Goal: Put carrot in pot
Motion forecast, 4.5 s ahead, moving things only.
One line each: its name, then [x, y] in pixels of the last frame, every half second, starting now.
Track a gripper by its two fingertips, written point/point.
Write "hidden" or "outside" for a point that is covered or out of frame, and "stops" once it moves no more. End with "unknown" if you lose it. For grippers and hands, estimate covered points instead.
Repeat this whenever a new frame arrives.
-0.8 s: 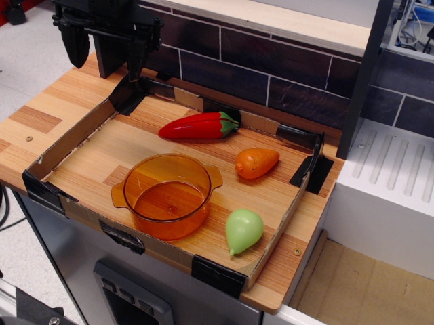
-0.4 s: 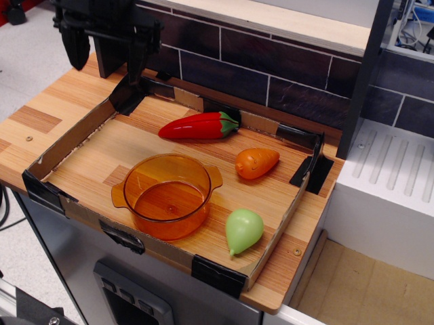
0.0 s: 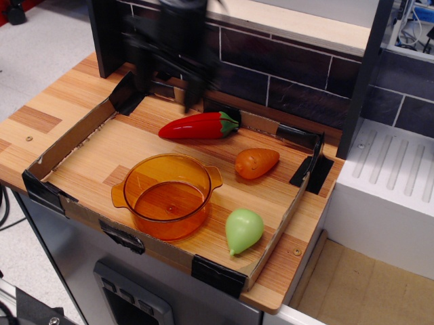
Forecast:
orange toy carrot: [256, 163] [256, 163] [256, 163] [257, 164] [257, 165] [258, 134] [210, 138] [161, 168] [156, 184] [161, 194]
black robot gripper: [142, 93]/[189, 110] [194, 119]/[236, 144] [228, 139]/[265, 167] [234, 150]/[268, 176] [239, 160]/[271, 184] [240, 131]/[272, 152] [193, 135]/[224, 157] [148, 165]/[174, 189] [139, 164]/[170, 197] [140, 133]/[178, 169]

